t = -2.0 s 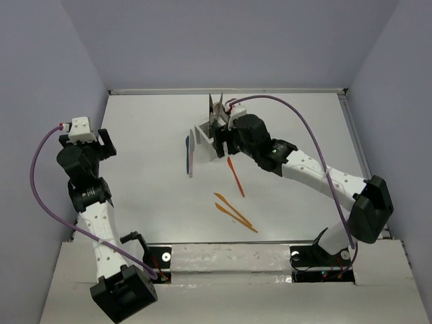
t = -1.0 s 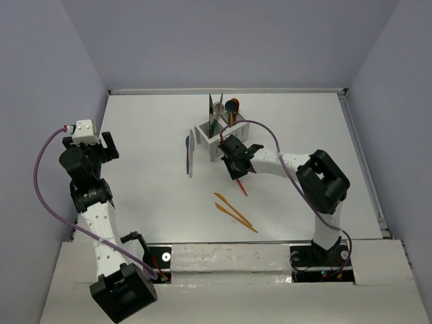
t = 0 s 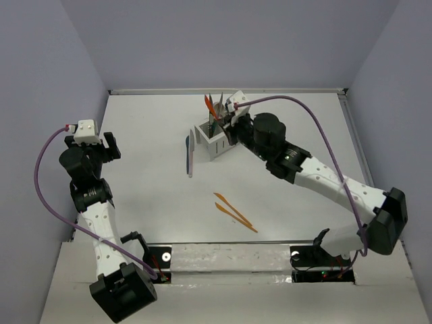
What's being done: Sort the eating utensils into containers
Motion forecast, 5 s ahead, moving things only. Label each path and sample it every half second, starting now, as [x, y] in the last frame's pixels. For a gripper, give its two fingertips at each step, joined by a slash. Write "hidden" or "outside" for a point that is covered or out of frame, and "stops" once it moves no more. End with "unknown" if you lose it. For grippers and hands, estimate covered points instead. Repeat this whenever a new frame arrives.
red-orange plastic knife: [215, 115] [202, 102] [210, 117] [212, 119] [212, 119] [212, 119] [212, 119] [212, 119] [212, 119] [212, 119] hidden
yellow-orange plastic knife: [232, 209] [232, 209] [232, 209] [232, 209] [232, 209] [232, 209] [232, 209] [232, 207] [239, 195] [216, 132] [210, 105]
robot's left gripper: [90, 140]/[113, 138] [90, 140]/[113, 138] [90, 140]/[114, 138] [91, 140]/[114, 138] [101, 141]/[122, 142] [118, 149]/[138, 154] [122, 157]/[141, 162] [121, 156]/[141, 161] stops
robot's right gripper: [219, 119]/[219, 119] [203, 103]/[203, 103] [211, 119]/[211, 119] [209, 124]/[220, 119] [206, 172]/[217, 163] [234, 210]/[240, 205] [235, 214]/[240, 210] [234, 207]/[235, 206] [241, 195]/[241, 195] [219, 137]/[219, 137] [210, 108]/[210, 108]

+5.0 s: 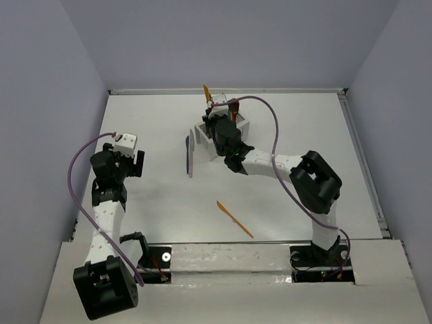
yellow-orange plastic knife: [210, 105] [211, 115] [213, 120] stops
yellow-orange plastic knife: [234, 218] [234, 218] [234, 218] [234, 218] [234, 218] [231, 201] [215, 131] [214, 106] [213, 120] stops
robot's left gripper: [119, 154]/[140, 159] [119, 154]/[140, 159] [119, 154]/[140, 159] [123, 155]/[142, 160] [136, 153]/[154, 161] [136, 153]/[154, 162] [137, 154]/[156, 162] [145, 151]/[163, 160] [161, 141]/[175, 148] [178, 149]/[186, 153] [183, 148]/[191, 151]
robot's right gripper: [210, 109]/[210, 109] [211, 120]/[211, 120] [207, 117]/[219, 113] [211, 186]/[224, 175] [232, 222]/[241, 215] [232, 214]/[232, 214] [218, 120]/[218, 120] [215, 106]/[215, 106] [208, 125]/[219, 122] [214, 113]/[228, 109] [223, 135]/[236, 130]

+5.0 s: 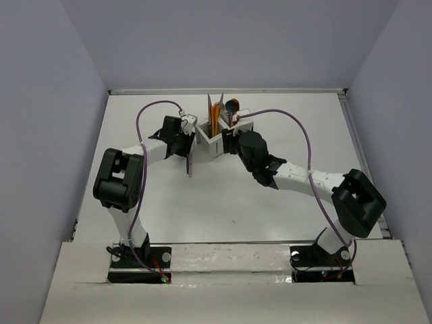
dark blue plastic knife: [188, 153] [184, 155] [174, 157] [165, 159] [165, 159] [165, 159] [167, 157] [164, 148] [164, 129] [168, 118] [173, 119]
robot's left gripper: [183, 148]/[191, 151] [183, 148]/[189, 151] [178, 152]/[178, 152] [170, 152]/[174, 154] [163, 152]/[171, 156] [167, 157]/[169, 158] [168, 158]/[168, 158] [164, 150]/[164, 150] [162, 130]/[162, 130] [168, 123]/[168, 123] [171, 126]/[171, 126]
robot's right gripper: [223, 135]/[236, 130] [228, 136]/[242, 132] [232, 135]/[246, 131] [239, 134]/[254, 130] [241, 138]/[255, 135] [243, 142]/[257, 138] [247, 141]/[262, 138] [248, 142]/[262, 139] [216, 129]/[234, 123] [176, 124]/[188, 121] [168, 121]/[177, 120]

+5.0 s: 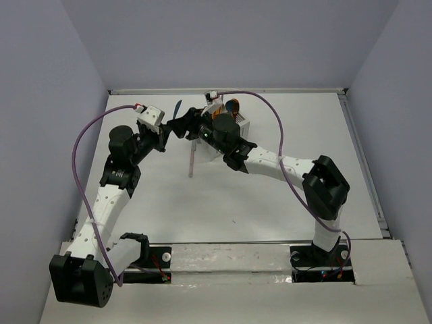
dark blue plastic knife: [173, 119] [175, 122] hidden hidden hidden [217, 119] stops
steel knife with pale pink handle: [192, 153] [192, 153] [192, 153] [192, 153] [192, 153] [192, 153] hidden [179, 157] [195, 186] stops
robot's left gripper: [172, 126]/[172, 126] [173, 130]/[173, 130] [160, 137]/[181, 146] [158, 140]/[178, 149] [157, 140]/[177, 149] [137, 145]/[159, 150] [122, 138]/[146, 139] [121, 136]/[145, 137] stops
robot's right gripper: [168, 122]/[176, 120] [168, 122]/[168, 122] [201, 97]/[201, 97] [212, 106]/[212, 106] [206, 115]/[219, 111] [166, 141]/[181, 135] [184, 166]/[196, 159] [184, 166]/[185, 166] [202, 198]/[207, 195] [201, 197]/[206, 193] [198, 190]/[198, 190]

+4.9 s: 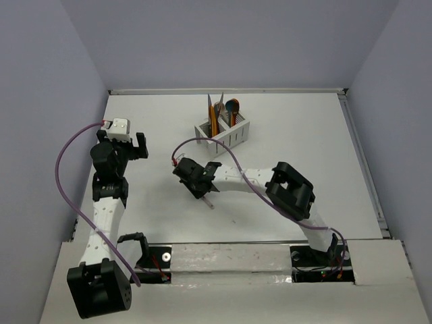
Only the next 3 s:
steel knife with pale pink handle: [194, 189] [200, 187] [194, 105] [211, 104] [212, 113] [208, 115] [206, 114]
robot's right gripper: [199, 192]/[200, 191] [204, 188]/[204, 188] [205, 101]/[205, 101] [214, 109]/[214, 109] [214, 123]/[214, 123] [211, 126]/[229, 121] [308, 135]/[327, 143]

